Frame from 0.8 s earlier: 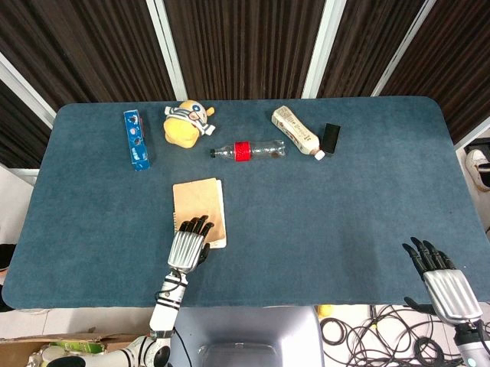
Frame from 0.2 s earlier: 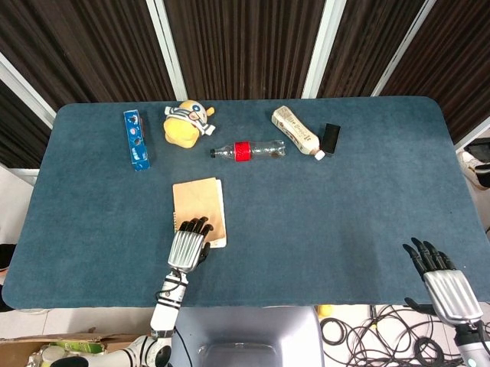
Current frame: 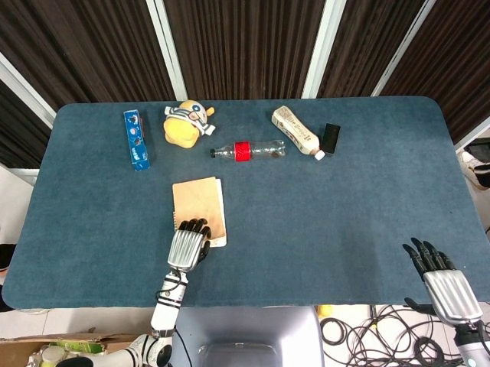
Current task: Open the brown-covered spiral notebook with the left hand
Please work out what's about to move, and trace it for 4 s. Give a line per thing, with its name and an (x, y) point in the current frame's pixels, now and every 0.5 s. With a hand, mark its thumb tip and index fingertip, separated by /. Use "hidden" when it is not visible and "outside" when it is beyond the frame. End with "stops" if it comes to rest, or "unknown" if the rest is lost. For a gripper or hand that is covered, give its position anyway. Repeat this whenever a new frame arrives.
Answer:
brown-covered spiral notebook: (199, 213) (199, 213) (199, 213) (197, 213) (188, 212) (175, 211) (167, 213) stops
left robot hand: (208, 241)/(209, 236) (207, 237)/(207, 233) (196, 226)/(195, 222) (160, 215)/(157, 210) (131, 216)/(127, 211) (113, 220)/(108, 214) (117, 237)/(104, 202) (97, 250)/(82, 207) (74, 259)/(60, 216)
right robot hand: (405, 299)/(403, 245) (405, 299)/(403, 245) (404, 300)/(402, 245) (404, 300)/(402, 245) (404, 300)/(402, 245) (404, 299)/(401, 245) (403, 299)/(401, 245) (406, 292)/(410, 238) (409, 285)/(418, 232)

